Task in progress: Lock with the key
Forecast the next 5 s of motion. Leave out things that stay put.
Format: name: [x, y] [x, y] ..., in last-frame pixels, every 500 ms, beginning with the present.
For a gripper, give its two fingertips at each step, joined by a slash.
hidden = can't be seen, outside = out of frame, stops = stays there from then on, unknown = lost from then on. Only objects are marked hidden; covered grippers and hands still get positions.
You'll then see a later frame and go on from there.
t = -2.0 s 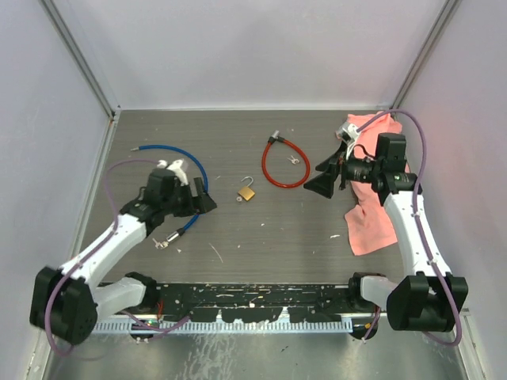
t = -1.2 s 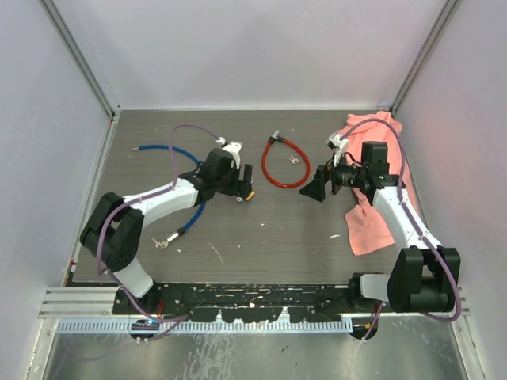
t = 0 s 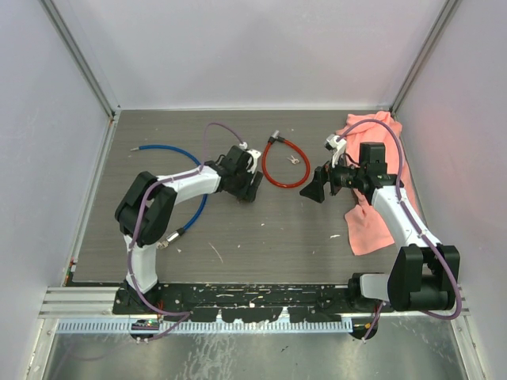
brass padlock: hidden [247, 195] [258, 206] [268, 210] [268, 211] [270, 174] [270, 157] [266, 171] [264, 172] [264, 177] [259, 185]
small silver key: hidden hidden hidden hidden hidden hidden [256, 159] [252, 174] hidden hidden hidden
robot's left gripper: [238, 191]/[254, 198] [240, 195]/[249, 200] [248, 204]/[254, 214] [262, 205]/[266, 217] [262, 206]/[266, 218] [250, 185]/[266, 213] [231, 161]/[252, 190] [257, 162]/[266, 182] [264, 171]/[267, 179] [267, 177]/[268, 183] [258, 185]/[258, 188]
robot's right gripper: [301, 192]/[315, 178] [301, 193]/[314, 179] [290, 194]/[300, 188] [273, 196]/[280, 200] [276, 196]/[276, 196] [281, 167]/[281, 167] [281, 140]/[281, 139] [275, 156]/[275, 156] [272, 161]/[272, 160] [271, 165]/[271, 165] [280, 173]/[288, 148]

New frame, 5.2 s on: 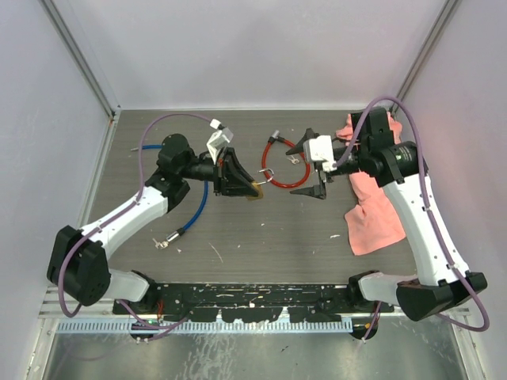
brass padlock: [257, 188] [260, 194] [260, 195] [265, 212] [268, 230] [267, 243] stops
robot's left gripper: [259, 188]/[258, 191] [263, 194]/[261, 196] [264, 194]/[263, 196] [265, 192]/[264, 196] [265, 228]/[266, 233] [242, 230]/[252, 254] [249, 230]/[257, 247] [259, 233]/[265, 250] [265, 243]/[267, 248] [266, 246]/[267, 249] [264, 247]/[265, 250]
robot's right gripper: [290, 190]/[286, 154] [277, 191]/[270, 172] [275, 190]/[271, 178] [273, 186]/[273, 184] [274, 229]/[274, 228] [276, 236]/[275, 235] [274, 244]/[274, 243] [273, 244]/[273, 242] [273, 243]/[273, 242] [272, 245]/[272, 244] [269, 249]/[269, 247]

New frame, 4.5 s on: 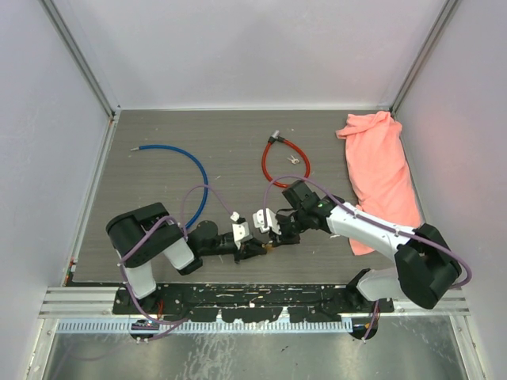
brass padlock: [268, 246] [265, 247] [262, 248] [262, 242] [264, 233] [264, 233] [267, 225] [273, 209] [251, 172] [251, 167] [250, 163]
small silver key: hidden hidden hidden hidden [253, 235] hidden hidden [244, 199] hidden hidden [235, 169]
robot's left gripper: [266, 246]/[267, 249] [264, 247]/[265, 250] [262, 248]/[262, 251] [256, 238]/[260, 252] [246, 220]/[255, 241] [252, 231]/[257, 241] [254, 238]/[254, 239] [240, 209]/[241, 209] [224, 172]/[232, 167] [191, 165]/[215, 162] [187, 213]/[204, 214]
robot's right gripper: [272, 246]/[272, 244] [269, 249]/[269, 247] [266, 251]/[266, 250] [267, 242]/[267, 241] [274, 231]/[274, 229] [273, 234]/[273, 232] [273, 234]/[273, 232] [282, 211]/[283, 210] [248, 164]/[251, 164] [259, 164]/[272, 153] [269, 204]/[277, 190]

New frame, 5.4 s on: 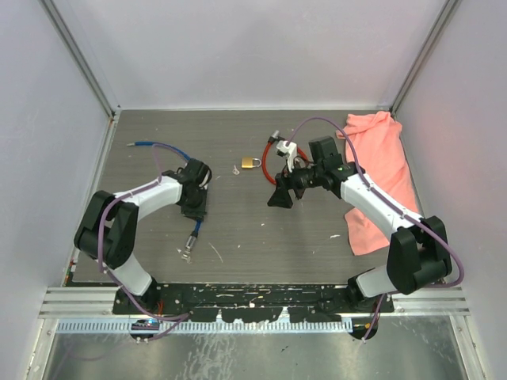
blue cable lock: [185, 189] [214, 182] [243, 174] [250, 182] [256, 190] [264, 179] [271, 161] [270, 143] [269, 125] [275, 123] [281, 128]
robot's left gripper: [200, 220]/[201, 220] [235, 193]/[236, 193] [251, 181]/[252, 181] [252, 188]/[252, 188] [255, 190]/[256, 190] [213, 164]/[228, 183] [200, 172]/[213, 180] [229, 203]/[236, 197] [243, 200]/[245, 189] [253, 207]/[256, 193] [254, 195]/[253, 179]
robot's right gripper: [269, 204]/[276, 190] [273, 215]/[273, 194] [282, 193]/[276, 160] [277, 166]/[275, 130] [263, 162]/[263, 156] [280, 161]/[281, 158] [286, 153]/[288, 150] [287, 133]/[289, 130] [289, 116]/[291, 113] [289, 120]/[291, 120] [288, 125]/[289, 125]

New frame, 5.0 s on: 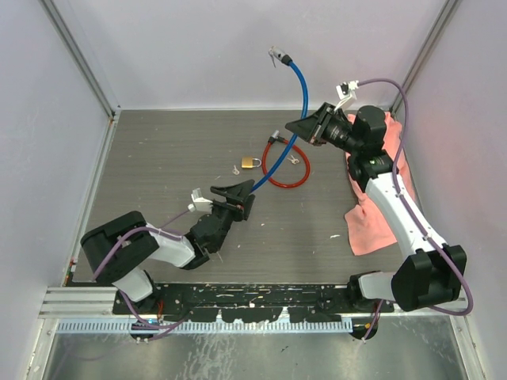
blue cable lock: [282, 128] [272, 134] [264, 138] [262, 158] [259, 178] [250, 207] [241, 236] [228, 217] [222, 207] [220, 204] [230, 208]
robot's left gripper: [253, 193]/[251, 179] [227, 169]/[226, 160] [233, 151]/[235, 150] [239, 173]/[241, 174] [242, 187]/[244, 189] [236, 195]/[238, 197] [219, 187]/[222, 188] [201, 169]/[204, 169] [185, 148]/[188, 147] [181, 152]/[184, 151] [200, 166]/[203, 166]
robot's right gripper: [287, 125]/[289, 126] [285, 137]/[286, 137] [286, 149]/[287, 148] [288, 153]/[290, 150] [284, 157]/[287, 157] [266, 173]/[269, 173] [296, 204]/[299, 185] [301, 265]/[294, 239] [286, 254]/[283, 230] [295, 246]/[294, 230] [300, 232]/[299, 225]

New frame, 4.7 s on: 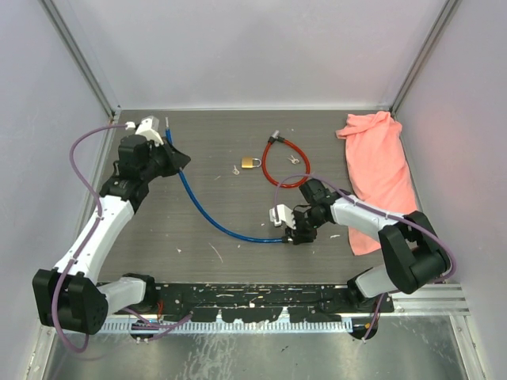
blue cable lock: [219, 203] [239, 212] [251, 229] [250, 232] [251, 234] [258, 201] [255, 193] [259, 199] [263, 203] [265, 206] [266, 207]
robot's left gripper: [185, 158]/[188, 157] [230, 191]/[231, 193] [256, 228]/[257, 230] [258, 229]/[259, 231] [254, 232]/[255, 233] [243, 203]/[245, 204] [254, 196]/[255, 197] [265, 206]/[266, 207] [267, 215]/[268, 217] [271, 215]/[271, 217] [273, 215]/[274, 216]
robot's right gripper: [294, 242]/[294, 236] [299, 213]/[297, 206] [293, 212]/[290, 205] [292, 217]/[291, 210] [294, 218]/[293, 212] [300, 178]/[300, 171] [282, 166]/[281, 157] [288, 163]/[285, 155] [290, 168]/[285, 161] [287, 171]/[282, 164] [286, 172]/[280, 165]

